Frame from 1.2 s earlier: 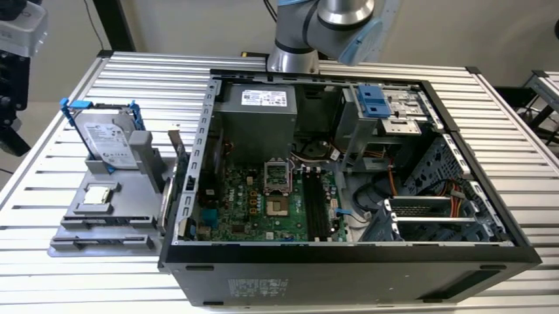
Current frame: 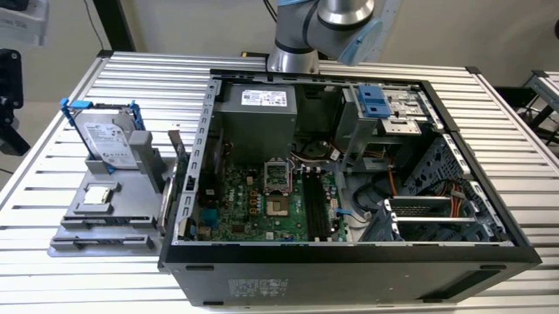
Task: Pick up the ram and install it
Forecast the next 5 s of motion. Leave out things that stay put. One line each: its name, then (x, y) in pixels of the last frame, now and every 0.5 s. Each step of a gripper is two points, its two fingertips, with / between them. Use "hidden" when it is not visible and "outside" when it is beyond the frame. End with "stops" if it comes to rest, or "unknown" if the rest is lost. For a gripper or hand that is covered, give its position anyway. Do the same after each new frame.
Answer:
gripper: (20, 149)/(20, 149) (20, 149)/(20, 149) (19, 149)/(19, 149) (19, 150)/(19, 150) (21, 150)/(21, 150) (23, 151)/(23, 151) (23, 151)/(23, 151) (23, 151)/(23, 151) (31, 115)/outside stops

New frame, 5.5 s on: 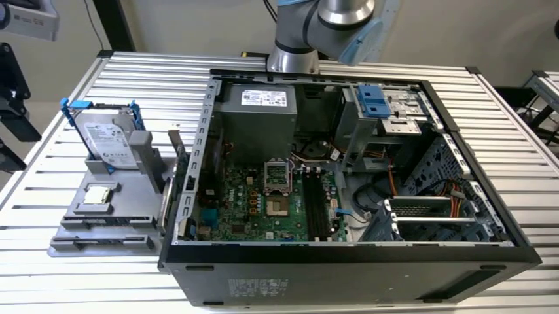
gripper: (34, 117)/(1, 177) (37, 121)/(6, 181) (42, 125)/(11, 184) (46, 129)/(17, 188) (49, 134)/(20, 193) (49, 135)/(21, 194) (50, 138)/(23, 197) (53, 143)/(26, 203) (56, 148)/(30, 207) (59, 152)/(33, 210) (62, 155)/(37, 213)

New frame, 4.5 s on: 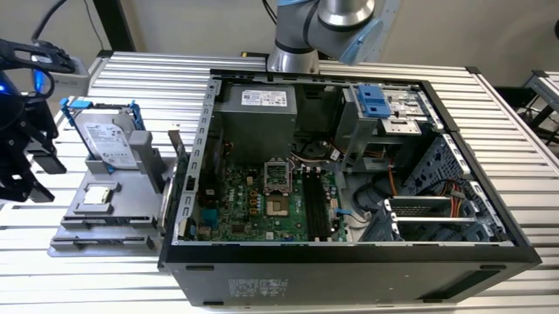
gripper: (59, 152)/(33, 210) (62, 155)/(37, 213) (65, 158)/(40, 215) (68, 160)/(43, 218) (71, 164)/(47, 221) (73, 167)/(49, 224) (75, 170)/(52, 227) (76, 173)/(53, 230) (78, 175)/(55, 232) stops

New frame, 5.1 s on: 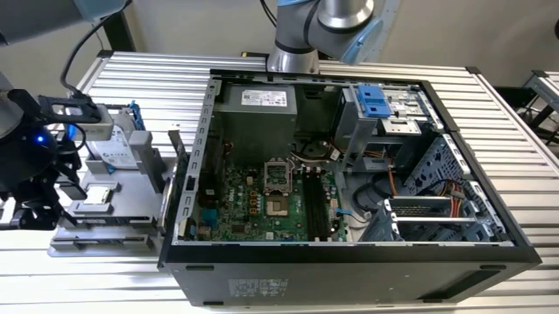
gripper: (80, 179)/(59, 235) (82, 181)/(60, 237) (83, 183)/(62, 238) (85, 185)/(64, 240) (86, 187)/(66, 242) (88, 191)/(68, 245) (91, 194)/(71, 247) (92, 197)/(72, 251) (93, 202)/(73, 256) (95, 205)/(75, 259) (97, 208)/(77, 261)

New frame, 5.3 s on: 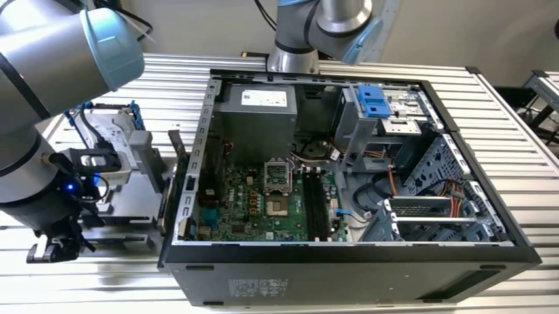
gripper: (98, 209)/(78, 262) (99, 210)/(80, 263) (99, 210)/(80, 263) (97, 222)/(85, 253) (93, 238)/(93, 238) (93, 238)/(93, 238) (93, 238)/(93, 238) (93, 238)/(93, 238) (94, 239)/(94, 239) (92, 237)/(92, 237) (91, 235)/(91, 235)

